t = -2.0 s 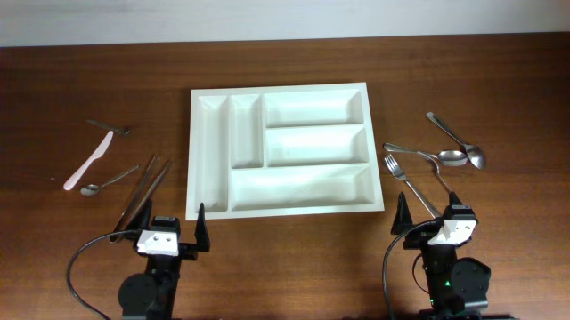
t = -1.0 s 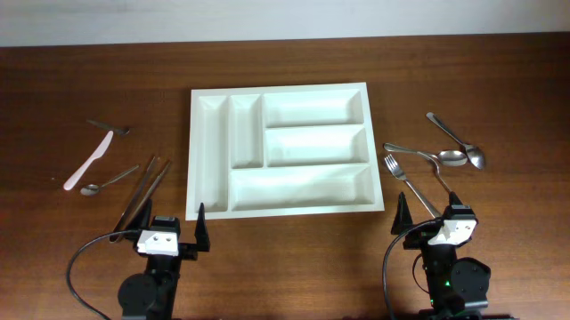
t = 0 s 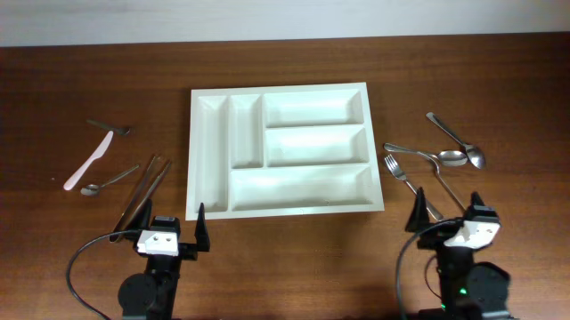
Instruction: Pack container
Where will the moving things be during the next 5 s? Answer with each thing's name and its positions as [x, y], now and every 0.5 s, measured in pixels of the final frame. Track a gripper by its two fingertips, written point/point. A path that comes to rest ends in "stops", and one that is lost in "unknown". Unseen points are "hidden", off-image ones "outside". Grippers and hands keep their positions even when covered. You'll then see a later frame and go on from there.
metal fork: [444, 181] [444, 181] [444, 181] [444, 181] [444, 181] [444, 181] [444, 181] [444, 181] [438, 181] [440, 175] [436, 145]
robot's right gripper: [421, 189]/[471, 194] [439, 201]/[500, 202] [392, 159]/[441, 159] [442, 148]/[490, 156] [438, 161]/[477, 172] [430, 165]/[466, 177] [420, 170]/[455, 180] [410, 173]/[444, 173] [427, 171]/[429, 171] [429, 174]/[430, 174] [430, 125]/[430, 125]

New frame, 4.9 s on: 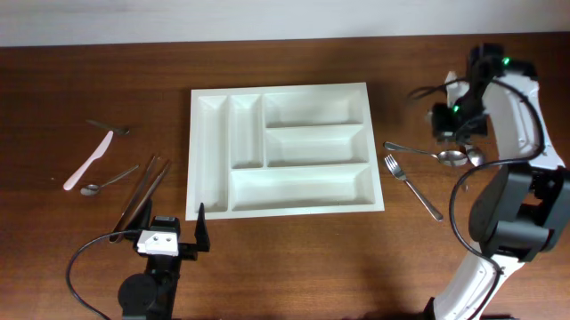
metal fork: [454, 154] [364, 108] [347, 105] [318, 108] [303, 107] [310, 116] stops
robot's right gripper: [437, 136]/[437, 136] [353, 84]/[353, 84] [359, 72]/[359, 72] [321, 85]/[321, 85] [315, 98]/[315, 98] [328, 110]/[328, 110] [318, 67]/[328, 104] [331, 74]/[372, 81] [420, 110]/[456, 127] [422, 147]/[455, 166] [436, 131]/[474, 144]

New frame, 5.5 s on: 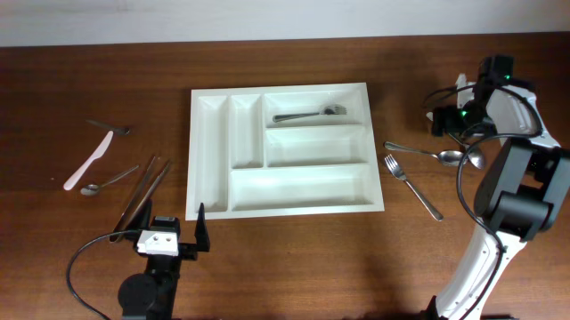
large metal spoon: [460, 143] [458, 144] [457, 141] [462, 125] [439, 111] [374, 116] [330, 133] [318, 146] [321, 149] stops
large metal spoon: [429, 154] [425, 154] [420, 154] [416, 156] stops
robot's right gripper: [432, 132]/[468, 133] [441, 141]/[461, 142] [453, 142]/[454, 142] [453, 139]/[454, 139] [454, 97]/[454, 97] [365, 111]/[365, 111] [312, 138]/[312, 138] [323, 152]/[323, 148] [315, 133]/[321, 112] [385, 116]/[417, 117] [430, 121]/[461, 133]

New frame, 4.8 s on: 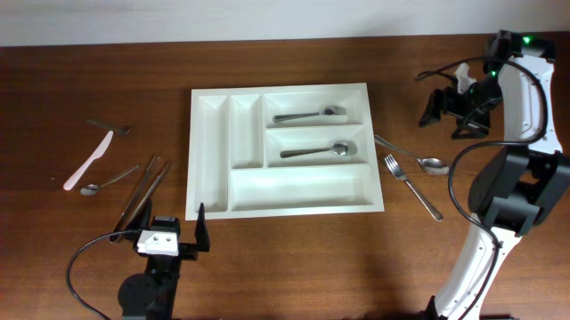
large metal spoon: [414, 156] [414, 156] [414, 156] [414, 156] [414, 156] [414, 155] [415, 152] [416, 150] [423, 141] [436, 128] [435, 118]
robot's right gripper: [419, 124]/[449, 136] [435, 116]/[467, 129] [433, 114]/[470, 128] [445, 148]/[466, 169] [440, 151]/[458, 172] [435, 154]/[450, 171] [431, 158]/[435, 163] [435, 160]/[435, 160] [457, 163]/[457, 163] [475, 130]/[475, 130] [475, 127]/[475, 128]

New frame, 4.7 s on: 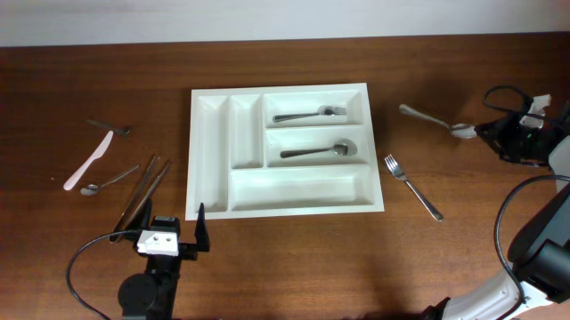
large metal spoon: [441, 123] [432, 114] [422, 106] [406, 98] [380, 113] [354, 131] [329, 149] [322, 154] [318, 157] stops
robot's right gripper: [477, 128]/[477, 128] [475, 126]/[475, 126] [469, 114]/[469, 114] [441, 97]/[441, 97] [409, 105]/[409, 105] [385, 117]/[385, 117] [367, 124]/[376, 125] [387, 138]/[408, 138] [411, 188]/[432, 191] [404, 180]/[423, 180] [407, 184]/[415, 184]

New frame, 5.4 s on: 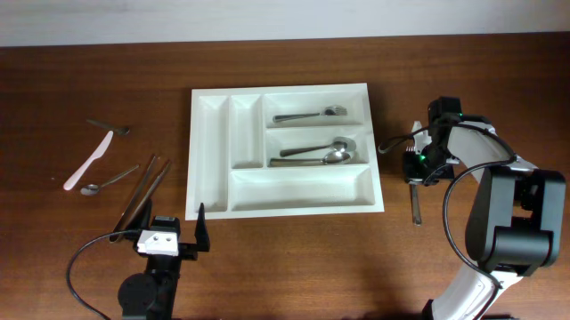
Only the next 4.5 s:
metal fork: [413, 185] [436, 143] [398, 85] [351, 63] [326, 79] [309, 102] [311, 108] [313, 115] stops
robot's left gripper: [152, 201]/[201, 204] [152, 201]/[201, 204] [152, 201]/[201, 204] [152, 201]/[201, 204] [152, 201]/[201, 204] [152, 201]/[201, 204] [152, 201]/[201, 204] [152, 201]/[201, 204] [152, 201]/[201, 204] [107, 196]/[167, 192]
robot's right gripper: [412, 181]/[412, 181] [442, 142]/[442, 142] [407, 81]/[407, 81] [344, 57]/[344, 57] [334, 74]/[334, 75] [313, 94]/[314, 97] [309, 76]/[319, 94] [417, 81]/[454, 99] [419, 100]/[463, 96] [419, 100]/[463, 95]

